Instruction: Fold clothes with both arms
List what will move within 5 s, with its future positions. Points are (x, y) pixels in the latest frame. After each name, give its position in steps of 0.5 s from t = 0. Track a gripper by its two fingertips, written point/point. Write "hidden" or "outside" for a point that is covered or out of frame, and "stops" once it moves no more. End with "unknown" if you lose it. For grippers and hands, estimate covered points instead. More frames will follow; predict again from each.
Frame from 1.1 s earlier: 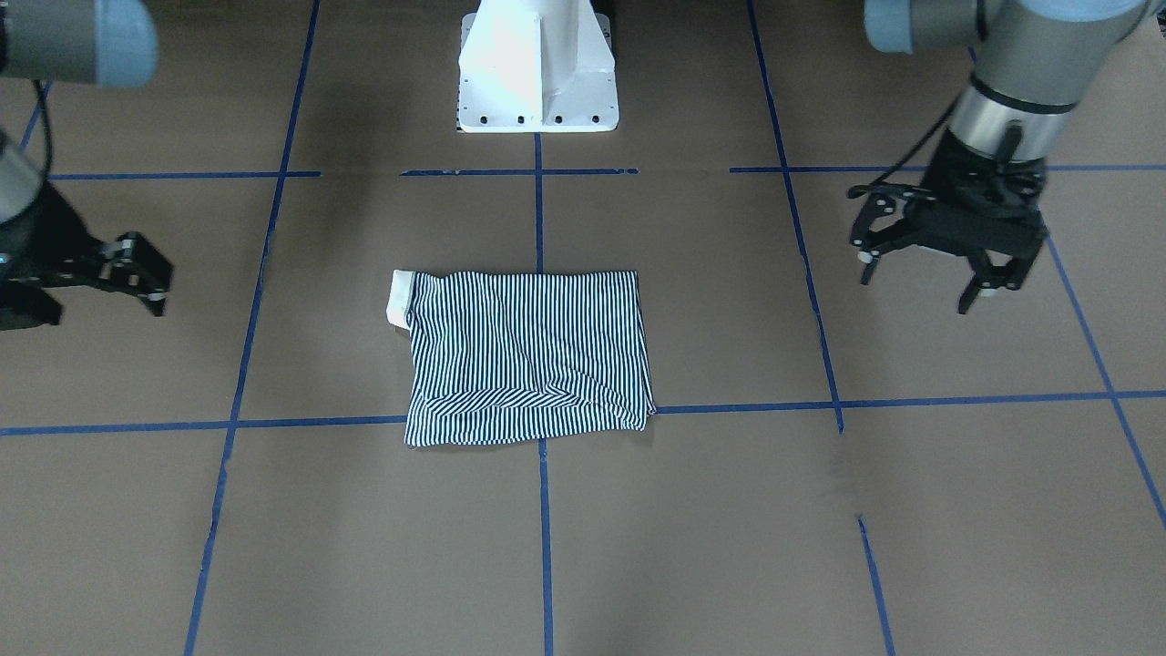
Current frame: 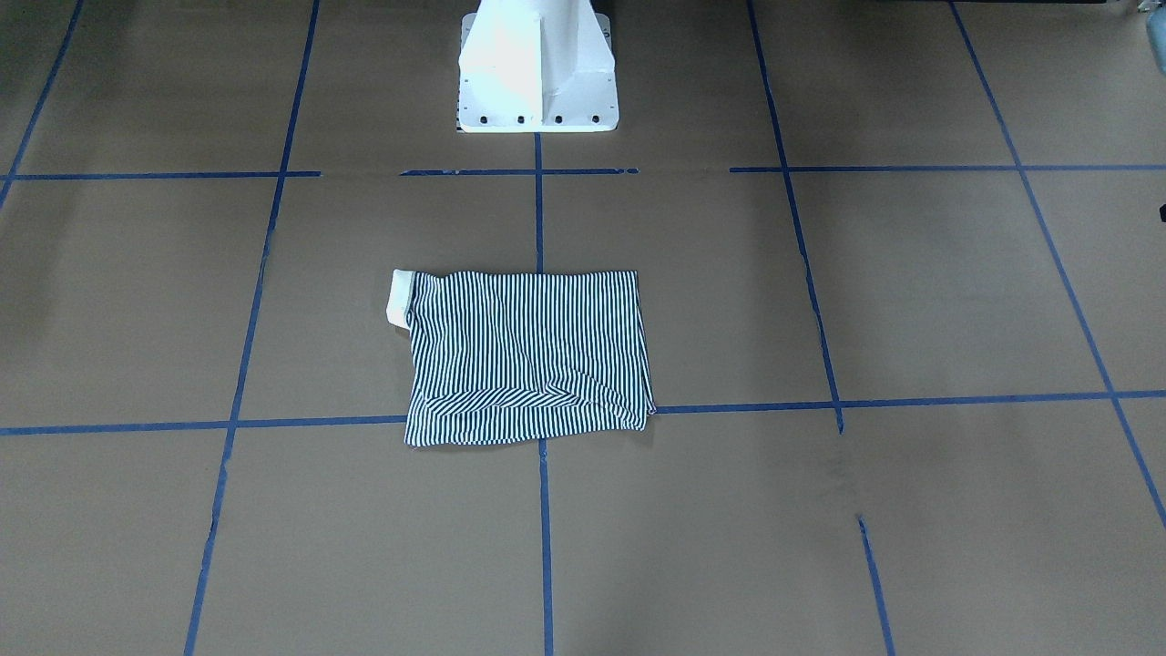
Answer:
robot's left gripper: outside/(1158, 225) outside outside/(1161, 202) outside/(1161, 204) outside/(1164, 205) outside stops

